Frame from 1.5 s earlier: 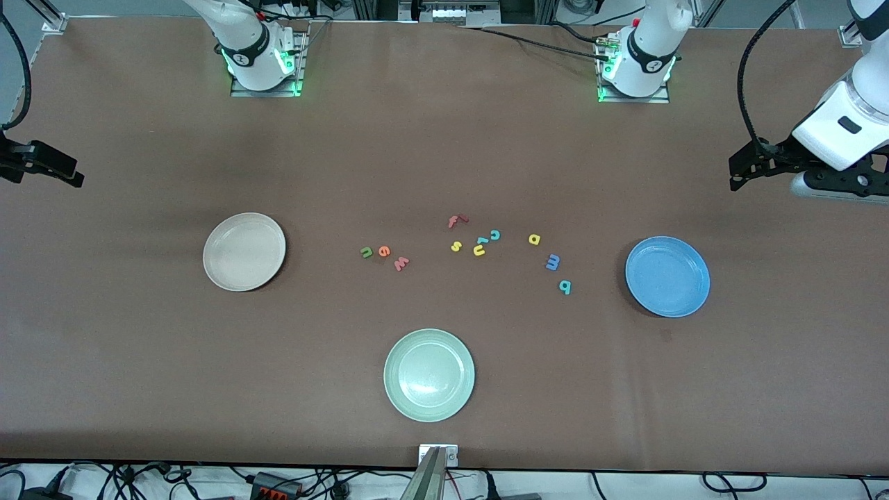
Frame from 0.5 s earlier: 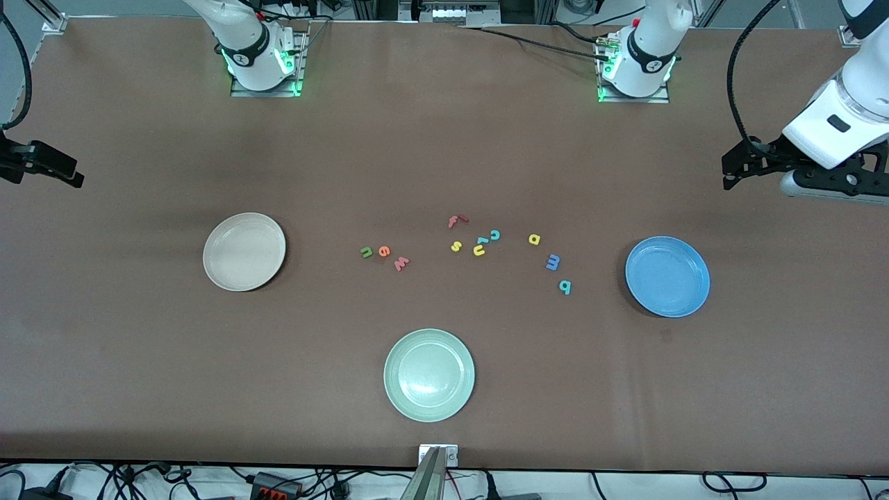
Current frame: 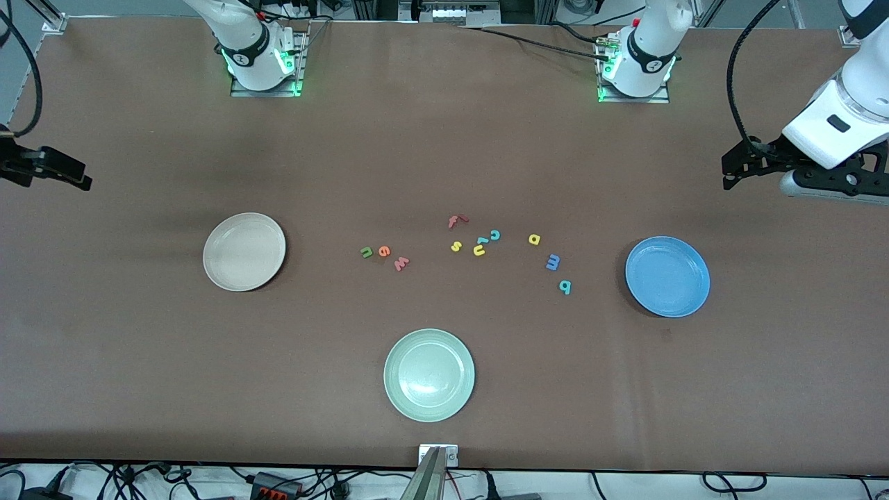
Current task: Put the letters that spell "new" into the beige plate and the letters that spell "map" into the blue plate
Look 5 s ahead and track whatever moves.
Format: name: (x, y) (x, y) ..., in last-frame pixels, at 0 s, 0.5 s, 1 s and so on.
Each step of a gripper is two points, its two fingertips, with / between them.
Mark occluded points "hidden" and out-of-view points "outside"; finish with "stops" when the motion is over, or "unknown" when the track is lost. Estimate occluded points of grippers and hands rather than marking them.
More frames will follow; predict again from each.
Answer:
robot's left gripper: (726, 185)/(785, 192) (726, 185)/(785, 192) (726, 185)/(785, 192) (719, 177)/(777, 183) (666, 191)/(716, 202) (601, 242)/(644, 250) (553, 258)/(592, 264) (542, 258)/(569, 264) (544, 262)/(562, 266) (552, 264)/(562, 266) (643, 271)/(656, 272)
robot's right gripper: (42, 184)/(95, 187) (149, 224)/(196, 220) (257, 241)/(298, 233) (316, 253)/(353, 243) (342, 254)/(374, 244) (348, 254)/(372, 247) (349, 256)/(373, 249) (352, 258)/(373, 251) (358, 257)/(368, 254) (290, 262)/(301, 261) (241, 246)/(252, 246)

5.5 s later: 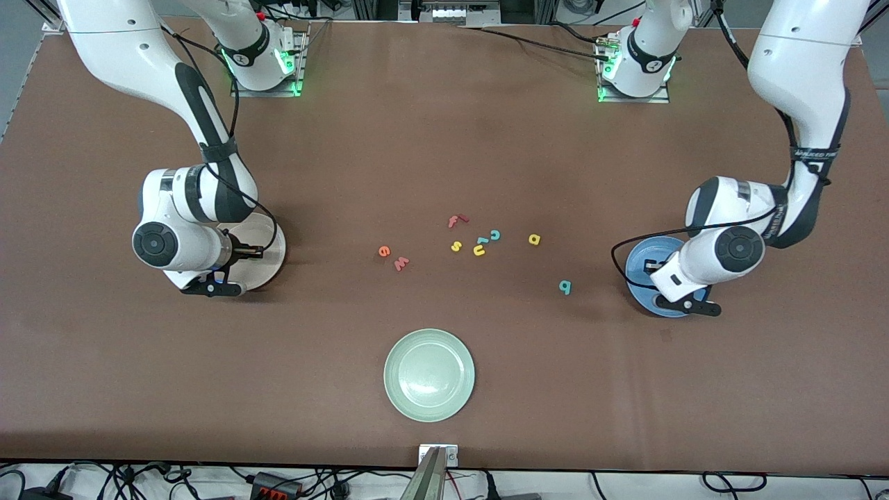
teal letter p: (565, 287) hidden hidden hidden hidden hidden hidden hidden hidden (668, 254) (668, 254)
robot's left gripper: (656, 274)/(668, 276) (643, 278)/(674, 283) (572, 275)/(609, 286) (547, 285)/(582, 293) (559, 289)/(576, 292) (562, 283)/(573, 285) (629, 274)/(642, 275) (662, 265)/(673, 265) (650, 260)/(678, 262) (561, 234)/(600, 239) (525, 231)/(560, 239)
robot's right gripper: (244, 252)/(258, 253) (256, 258)/(293, 257) (330, 247)/(364, 243) (367, 247)/(394, 241) (375, 254)/(400, 247) (377, 255)/(397, 249) (383, 255)/(393, 252) (331, 266)/(342, 265) (251, 248)/(262, 248) (237, 247)/(247, 247) (230, 251)/(251, 250)

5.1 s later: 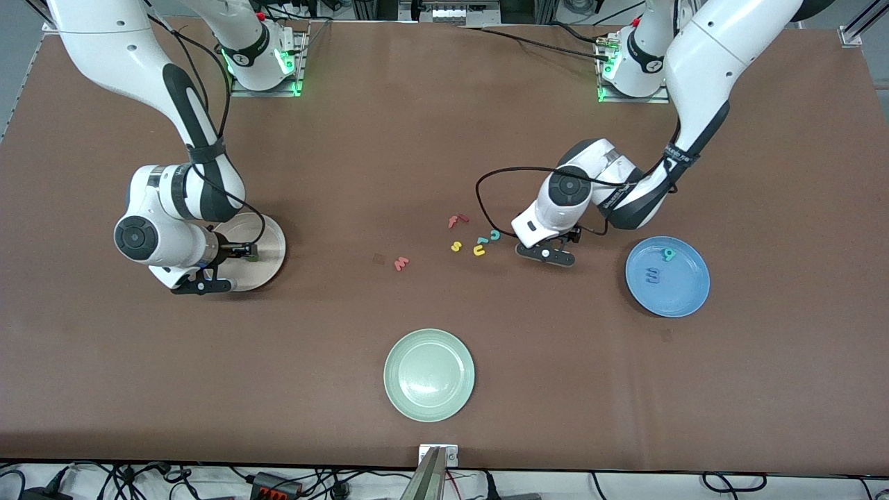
robot's left gripper: (526, 232)/(561, 240) (527, 236)/(549, 241) (532, 239)/(543, 241) (566, 263)/(577, 264) (651, 281)/(663, 284) (681, 279)/(695, 282) (678, 278)/(720, 286) (709, 259)/(762, 264) (720, 232)/(773, 237) (744, 198)/(802, 198) (747, 200)/(802, 201)
robot's right gripper: (229, 254)/(254, 253) (297, 273)/(334, 262) (354, 254)/(387, 263) (379, 246)/(403, 266) (386, 250)/(404, 270) (393, 253)/(409, 272) (396, 258)/(407, 270) (399, 261)/(406, 269) (398, 263)/(405, 270) (353, 266)/(361, 271) (277, 252)/(287, 256)

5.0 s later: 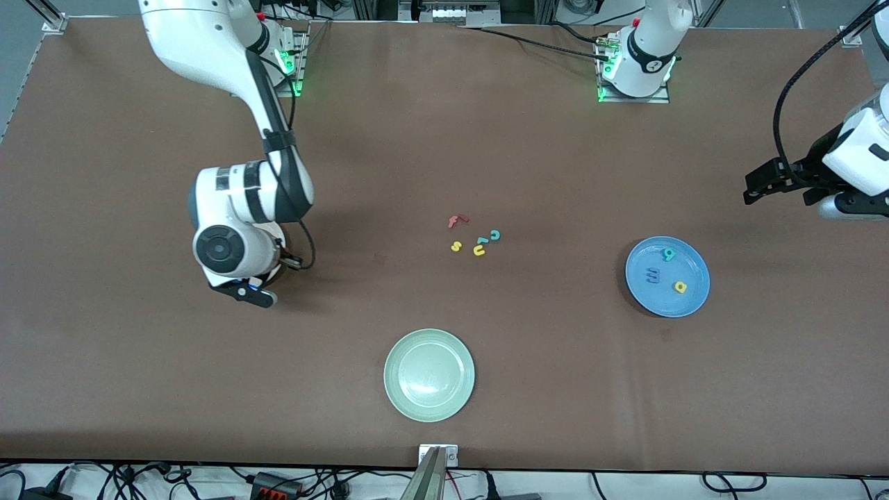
robot's right gripper: (277, 253)/(287, 257) (238, 231)/(249, 234) (243, 228)/(254, 230) (229, 227)/(264, 235) (182, 234)/(224, 244) (154, 241)/(197, 251) (69, 224)/(118, 230) (15, 207)/(70, 213) (30, 196)/(84, 201) (50, 161)/(102, 165) (57, 152)/(108, 157)

